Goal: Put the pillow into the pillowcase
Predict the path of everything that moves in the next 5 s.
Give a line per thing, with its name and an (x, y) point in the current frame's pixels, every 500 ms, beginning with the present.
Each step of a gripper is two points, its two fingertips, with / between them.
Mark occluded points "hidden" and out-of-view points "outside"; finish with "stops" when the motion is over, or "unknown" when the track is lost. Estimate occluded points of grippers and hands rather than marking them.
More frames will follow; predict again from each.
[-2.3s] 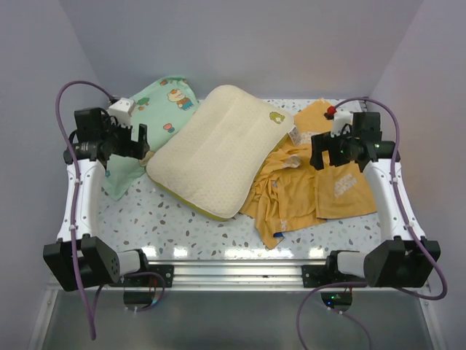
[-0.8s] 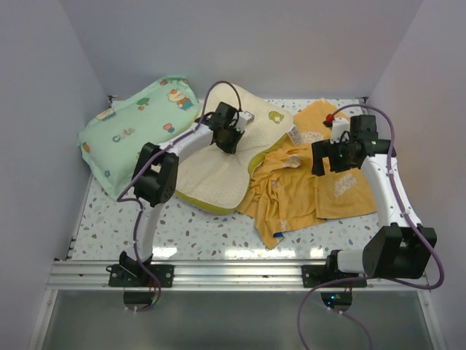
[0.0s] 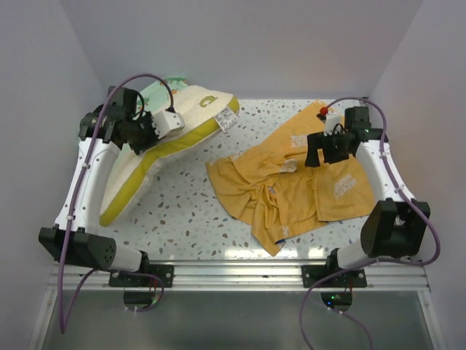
cream quilted pillow: (162, 146) (161, 161) (160, 173) (158, 175) (154, 176) (151, 183) (147, 188) (144, 191) (146, 192) (149, 195) (149, 195)
yellow pillowcase: (300, 179) (304, 176) (308, 171) (309, 170) (309, 169) (305, 168) (301, 167) (300, 166) (303, 165) stops
robot's left gripper: (151, 142)/(151, 143) (156, 172)/(156, 172) (158, 174)/(158, 174) (161, 183)/(161, 183) (152, 175)/(152, 175) (151, 189)/(151, 189) (146, 199)/(147, 199) (146, 198)/(146, 198) (144, 192)/(146, 201) (138, 163)/(149, 186) (139, 163)/(151, 186)
robot's right gripper: (305, 164)/(324, 159) (287, 148)/(303, 144) (303, 118)/(303, 118) (286, 115)/(307, 110) (254, 154)/(267, 147) (253, 134)/(253, 134) (269, 129)/(288, 123) (318, 172)/(322, 170) (335, 141)/(354, 136) (284, 157)/(293, 150) (279, 174)/(288, 167)

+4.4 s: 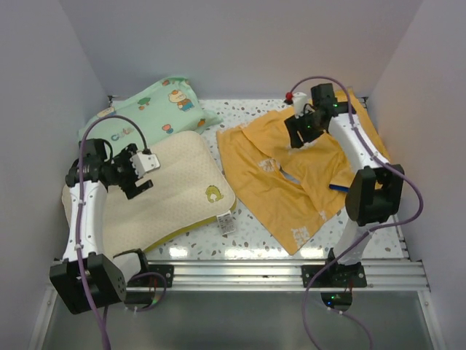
cream quilted pillow: (149, 195) (149, 195) (149, 195) (149, 195) (149, 195) (149, 195) (149, 195) (149, 195) (149, 195) (149, 197) (166, 202)
robot's left gripper: (138, 163)/(148, 186) (139, 164)/(151, 186) (140, 165)/(152, 187) (141, 164)/(153, 186) (141, 164)/(152, 186) (141, 163)/(152, 185) (141, 163)/(152, 185) (140, 162)/(152, 184) (162, 159)/(171, 183) (173, 184)/(179, 198) (180, 186)/(180, 186)
robot's right gripper: (294, 146)/(305, 139) (280, 175)/(290, 168) (280, 166)/(283, 164) (284, 161)/(284, 161) (286, 156)/(286, 156) (294, 149)/(294, 149) (284, 162)/(294, 155) (299, 160)/(299, 159) (298, 135)/(298, 135) (297, 140)/(297, 140) (283, 152)/(283, 152)

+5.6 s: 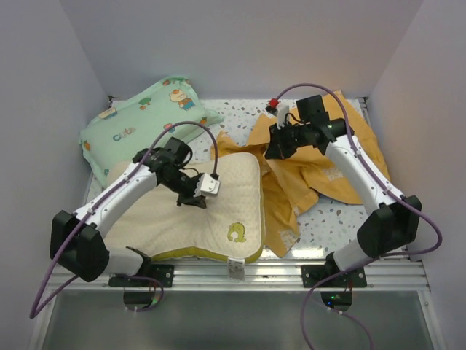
cream quilted pillow: (186, 208) (201, 194) (214, 182) (213, 175) (219, 172) (220, 171) (221, 171) (222, 171) (226, 170) stops
yellow pillowcase: (306, 166) (306, 166) (306, 166) (302, 158) (304, 155) (305, 156) (301, 168) (298, 176) stops
robot's left gripper: (207, 207)/(207, 207) (236, 187)/(236, 187) (240, 160)/(240, 160) (227, 153)/(227, 153) (239, 154)/(239, 154) (242, 146)/(242, 146) (252, 158)/(252, 158) (244, 149)/(245, 149) (227, 142)/(243, 157) (240, 177)/(248, 200) (245, 184)/(250, 199)
robot's right gripper: (266, 156)/(266, 156) (275, 167)/(275, 167) (279, 170)/(279, 170) (287, 166)/(287, 166) (267, 170)/(267, 170) (255, 165)/(255, 165) (233, 169)/(233, 169) (247, 165)/(249, 163) (285, 165)/(301, 161) (282, 205)/(299, 210) (282, 211)/(283, 211)

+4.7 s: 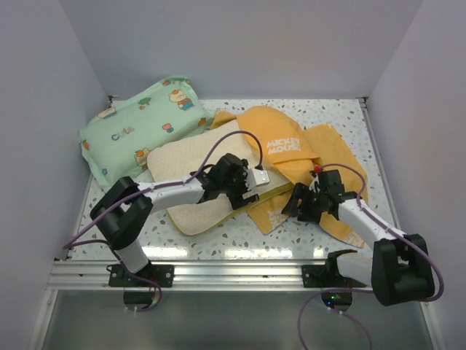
cream quilted pillow: (227, 169) (229, 166) (234, 155) (229, 169) (225, 172) (220, 178) (219, 183) (218, 184) (218, 184) (219, 183) (227, 186)
yellow pillowcase: (296, 174) (298, 173) (306, 171) (296, 182) (288, 185) (290, 190) (290, 191) (290, 190) (290, 190) (290, 190) (296, 188)
robot's left gripper: (241, 178)/(248, 201) (251, 187)/(252, 187) (253, 154)/(253, 154) (236, 184)/(237, 184) (225, 188)/(225, 188) (215, 202)/(215, 202) (199, 150)/(205, 168) (200, 141)/(210, 157) (193, 132)/(204, 149) (208, 152)/(209, 153) (234, 149)/(234, 149)
robot's right gripper: (282, 211)/(297, 218) (276, 209)/(276, 209) (244, 207)/(244, 207) (229, 224)/(231, 210) (318, 179)/(331, 174) (329, 167)/(339, 163) (284, 126)/(300, 115) (235, 124)/(249, 117) (232, 134)/(234, 133) (226, 131)/(226, 131) (197, 128)/(197, 128)

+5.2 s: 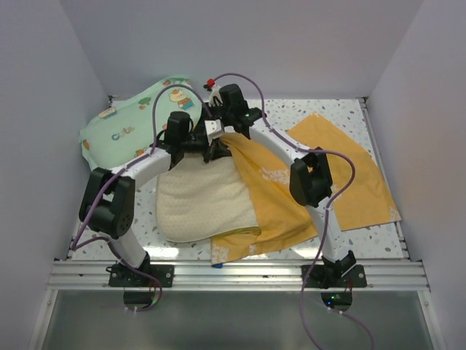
cream quilted pillow: (229, 187) (227, 199) (232, 196) (237, 185) (238, 183) (240, 176) (243, 165) (257, 162) (269, 171) (266, 181) (270, 193)
yellow pillowcase: (299, 187) (295, 191) (282, 181) (275, 159) (275, 152) (277, 149) (280, 145) (297, 153) (317, 171) (312, 184) (316, 188)
robot's left gripper: (233, 154)/(233, 154) (205, 158)/(210, 183) (213, 210)/(214, 230) (231, 181)/(239, 197) (240, 184)/(252, 203) (245, 197)/(262, 213) (256, 192)/(256, 193) (277, 143)/(277, 143) (265, 192)/(265, 192) (231, 183)/(238, 203) (189, 143)/(202, 152)
robot's right gripper: (194, 132)/(194, 132) (226, 135)/(244, 128) (282, 193)/(297, 184) (271, 138)/(288, 129) (291, 196)/(310, 187) (291, 206)/(293, 206) (285, 196)/(285, 196) (266, 195)/(267, 195) (260, 202)/(264, 197) (259, 126)/(274, 119) (222, 143)/(237, 134)

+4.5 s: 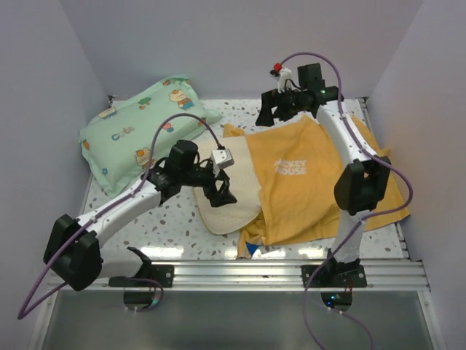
cream quilted pillow: (266, 181) (270, 193) (274, 205) (279, 213) (280, 210) (279, 200) (275, 187) (270, 185) (265, 165) (260, 144) (260, 148)
yellow pillowcase: (312, 184) (316, 188) (321, 193) (325, 197) (325, 195) (324, 187) (321, 172) (314, 166) (289, 148) (263, 130) (263, 130)
robot's left gripper: (229, 180)/(236, 200) (189, 138)/(202, 148) (196, 127)/(208, 138) (227, 156)/(234, 167) (237, 173)/(237, 175) (223, 142)/(223, 142) (212, 158)/(212, 158) (213, 157)/(213, 157) (206, 167)/(206, 167) (195, 176)/(199, 180) (234, 162)/(239, 186)
robot's right gripper: (256, 124)/(272, 117) (221, 144)/(235, 134) (232, 181)/(236, 174) (241, 199)/(245, 183) (245, 189)/(245, 188) (260, 172)/(260, 172) (247, 164)/(256, 142) (237, 216)/(244, 200) (284, 154)/(284, 154) (259, 178)/(265, 171) (299, 174)/(316, 176)

